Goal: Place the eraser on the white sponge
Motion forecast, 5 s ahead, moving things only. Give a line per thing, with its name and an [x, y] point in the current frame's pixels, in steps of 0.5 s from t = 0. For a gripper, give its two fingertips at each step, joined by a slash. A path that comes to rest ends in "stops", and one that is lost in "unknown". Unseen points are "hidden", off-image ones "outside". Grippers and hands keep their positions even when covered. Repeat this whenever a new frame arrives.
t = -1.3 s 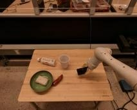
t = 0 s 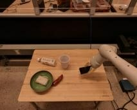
black eraser: [85, 70] [85, 75] [86, 73] [85, 72] [74, 73] [63, 73] [53, 75] [46, 78] [43, 79] [43, 78] [43, 77]
robot's right gripper: [88, 73]/[84, 66] [88, 78]/[85, 71] [89, 75]/[85, 69] [87, 73]/[86, 70] [76, 72]/[76, 71] [63, 72]/[62, 72] [54, 72]/[54, 71] [46, 76]/[45, 75] [43, 78]/[41, 77] [43, 80]/[37, 75] [47, 76]/[43, 73]

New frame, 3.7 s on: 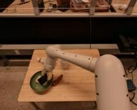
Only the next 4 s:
black eraser: [43, 79] [43, 78] [43, 78] [44, 77] [44, 76] [41, 77] [38, 79] [37, 79] [40, 80]
robot's right gripper: [44, 77]/[44, 76] [43, 79]/[39, 76] [44, 79]/[39, 75] [47, 76]/[43, 73] [48, 73]/[46, 72] [41, 76]/[41, 75] [42, 78]/[37, 75] [45, 81]/[33, 73] [45, 81]/[33, 74]

